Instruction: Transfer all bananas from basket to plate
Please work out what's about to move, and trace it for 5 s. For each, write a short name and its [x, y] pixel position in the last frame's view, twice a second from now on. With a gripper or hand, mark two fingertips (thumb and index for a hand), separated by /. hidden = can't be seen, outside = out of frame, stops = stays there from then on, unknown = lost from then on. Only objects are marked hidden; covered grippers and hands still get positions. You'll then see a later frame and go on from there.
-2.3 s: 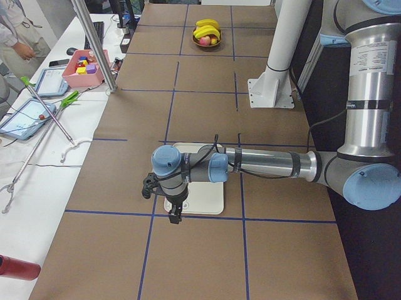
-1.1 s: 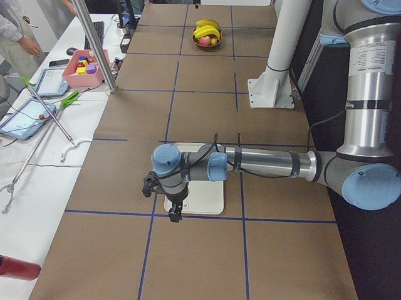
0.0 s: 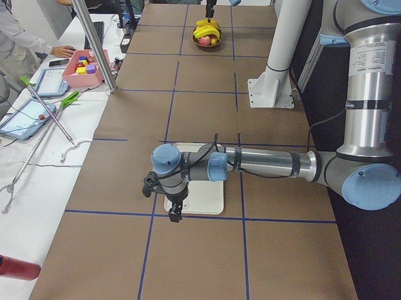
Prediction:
yellow banana: [208, 24] [208, 24] [208, 21] [208, 18] [207, 14] [201, 12] [195, 14] [191, 21] [189, 31] [195, 46] [196, 51]
robot's left gripper: [179, 218]/[185, 196] [179, 218]/[185, 196] [179, 218]/[185, 196] [178, 216]/[184, 195] [171, 200]/[179, 180] [159, 169]/[171, 152] [167, 141]/[176, 123] [175, 113]/[180, 95] [183, 89]/[187, 71] [184, 79]/[186, 62] [187, 71]/[189, 54]
robot's right gripper: [209, 22]/[207, 18] [212, 26]/[210, 21] [212, 25]/[211, 23] [213, 23]/[212, 21] [211, 17]/[210, 15] [204, 14]/[203, 13] [199, 16]/[198, 16] [195, 23]/[194, 23] [194, 34]/[193, 35] [197, 46]/[197, 47] [201, 55]/[200, 55]

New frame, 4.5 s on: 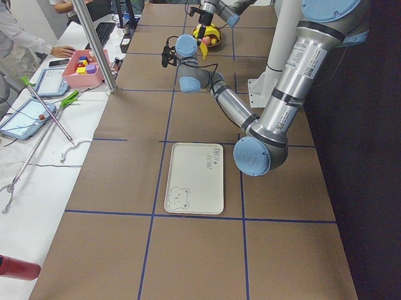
yellow banana: [195, 46] [196, 51] [197, 55] [197, 57] [197, 59] [197, 61] [197, 62] [197, 62] [191, 86] [184, 111] [185, 143]
hand on the left: [69, 48]/[75, 52] [69, 48]/[75, 52] [69, 48]/[75, 52] [58, 50]/[62, 54] [43, 53]/[44, 58] [29, 56]/[27, 61] [23, 53]/[21, 59] [22, 48]/[21, 54] stops
hand on the right: outside outside outside outside outside [45, 31]/[55, 28] [49, 33]/[58, 30] [56, 37]/[62, 33] [54, 37]/[60, 36] [51, 38]/[58, 38] [50, 36]/[57, 37]
robot's left gripper: [184, 79]/[186, 62] [187, 71]/[189, 54] [190, 66]/[191, 49] [190, 67]/[191, 50] [193, 68]/[193, 54] [195, 68]/[194, 55] [195, 64]/[195, 58] [194, 65]/[194, 59] [186, 78]/[186, 73] [174, 108]/[172, 103] [179, 149]/[177, 144]
robot's right gripper: [197, 46]/[197, 47] [201, 55]/[200, 55] [205, 60]/[204, 61] [206, 63]/[205, 64] [205, 67]/[204, 67] [204, 66]/[203, 67] [204, 67]/[203, 67] [202, 63]/[201, 63] [193, 53]/[193, 52] [187, 43]/[187, 41] [188, 34]/[188, 31]

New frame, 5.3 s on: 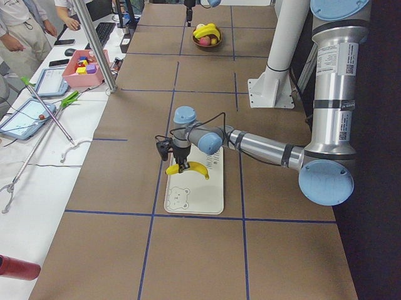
yellow banana: [189, 168] [187, 191] [187, 195] stops
hand on the left: [23, 46]/[21, 51] [30, 46]/[27, 51] [23, 43]/[21, 49] [21, 45]/[18, 50] [21, 48]/[18, 53] [21, 50]/[18, 56] [16, 56]/[13, 62] [11, 62]/[8, 67] [9, 65]/[6, 70] [11, 62]/[8, 67] [13, 60]/[10, 65]
hand on the right: [50, 34]/[56, 36] [53, 22]/[60, 24] outside outside outside [44, 30]/[49, 32] [39, 33]/[44, 35] [34, 36]/[38, 37] [31, 37]/[36, 38] [33, 36]/[37, 36] [34, 36]/[39, 34]
robot's left gripper: [180, 173]/[178, 169] [179, 197]/[176, 192] [182, 200]/[177, 193] [185, 193]/[176, 176] [181, 186]/[174, 169] [181, 185]/[173, 168] [180, 184]/[173, 167] [180, 184]/[172, 167] [180, 184]/[172, 167] [179, 183]/[171, 166] [177, 179]/[170, 162]
robot's right gripper: [189, 27]/[188, 22] [191, 24]/[189, 19] [191, 24]/[190, 19] [197, 21]/[195, 16] [209, 22]/[207, 16] [215, 27]/[213, 21] [216, 32]/[213, 28] [216, 35]/[214, 30] [216, 36]/[215, 32] [216, 34]/[215, 32] [212, 29]/[211, 27]

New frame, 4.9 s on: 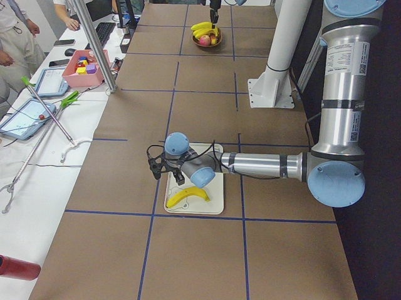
yellow banana: [205, 26] [192, 33] [188, 44] [186, 56] [186, 64] [188, 63] [188, 63] [189, 64] [189, 64] [188, 69] [187, 90]
hand on the left: [13, 60]/[10, 65] [15, 58]/[13, 63] [17, 58]/[14, 63] [18, 58]/[15, 63] [19, 58]/[16, 63] [19, 58]/[16, 63] [21, 57]/[18, 63] [24, 57]/[21, 62] stops
robot's left gripper: [178, 181]/[171, 164] [173, 163]/[169, 145] [167, 128]/[167, 111] [176, 94]/[176, 78] [181, 77]/[181, 61] [184, 72]/[183, 56] [186, 69]/[185, 56] [187, 68]/[186, 58] [186, 67]/[186, 61] [183, 71]/[182, 65] [181, 91]/[180, 86]
robot's right gripper: [213, 29]/[212, 27] [200, 35]/[200, 34] [194, 48]/[193, 47] [193, 61]/[193, 61] [193, 68]/[193, 67] [196, 69]/[196, 69] [198, 70]/[198, 70] [199, 70]/[198, 70] [198, 69]/[198, 69] [197, 61]/[195, 62] [191, 50]/[191, 50]

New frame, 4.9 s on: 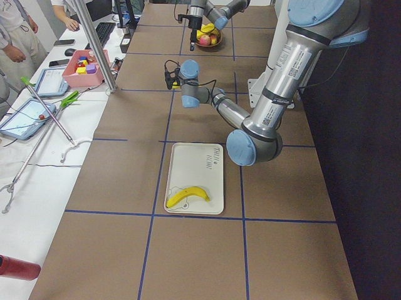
yellow banana: [187, 85] [183, 118] [188, 151] [190, 171] [190, 179] [190, 182] stops
hand on the left: [25, 56]/[22, 62] [27, 56]/[24, 61] [23, 59]/[20, 64] [17, 63]/[14, 68] [17, 61]/[14, 66] [20, 54]/[17, 60] [24, 50]/[21, 55] [29, 47]/[26, 52] [34, 45]/[31, 51] [36, 45]/[34, 51] [32, 45]/[29, 50]
hand on the right: [33, 32]/[37, 32] [33, 33]/[37, 34] [33, 34]/[36, 34] [32, 34]/[36, 35] [28, 32]/[32, 34] [23, 29]/[27, 31] [20, 28]/[24, 30] outside outside outside outside
robot's left gripper: [182, 87]/[181, 82] [177, 118]/[175, 113] [183, 157]/[180, 152] [184, 177]/[181, 172] [183, 187]/[177, 176] [174, 171]/[169, 154] [172, 162]/[167, 146] stops
robot's right gripper: [192, 51]/[191, 52] [186, 47]/[186, 46] [184, 46]/[184, 42] [184, 45]/[183, 41] [184, 44]/[184, 40] [188, 41]/[187, 36] [202, 31]/[200, 25] [209, 30]/[205, 23] [212, 33]/[209, 28] [213, 35]/[211, 31] [212, 34]/[211, 31]

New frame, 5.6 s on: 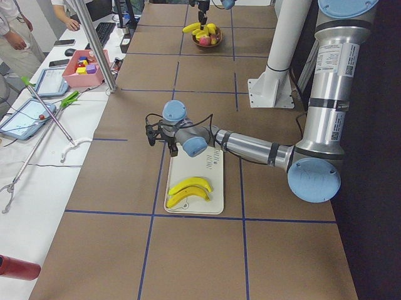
yellow banana: [196, 28] [188, 35] [183, 43] [185, 50] [186, 57] [187, 61] [189, 61] [190, 62] [186, 76] [181, 91] [177, 106]
hand on the left: [26, 44]/[23, 49] [24, 45]/[21, 50] [23, 45]/[20, 50] outside outside outside outside [17, 48]/[14, 53] stops
robot's left gripper: [172, 153]/[167, 137] [170, 136]/[168, 119] [173, 108]/[172, 91] [177, 87]/[174, 71] [181, 76]/[177, 60] [184, 70]/[179, 55] [186, 69]/[182, 55] [186, 64]/[184, 58] [184, 64]/[183, 59] [182, 74]/[180, 69] [174, 106]/[171, 101]
robot's right gripper: [202, 30]/[201, 29] [191, 37]/[191, 36] [187, 46]/[187, 45] [188, 56]/[188, 56] [192, 63]/[192, 63] [194, 65]/[194, 66] [194, 65]/[194, 65] [194, 65]/[194, 65] [194, 64]/[194, 64] [192, 56]/[192, 57] [189, 53]/[189, 51]

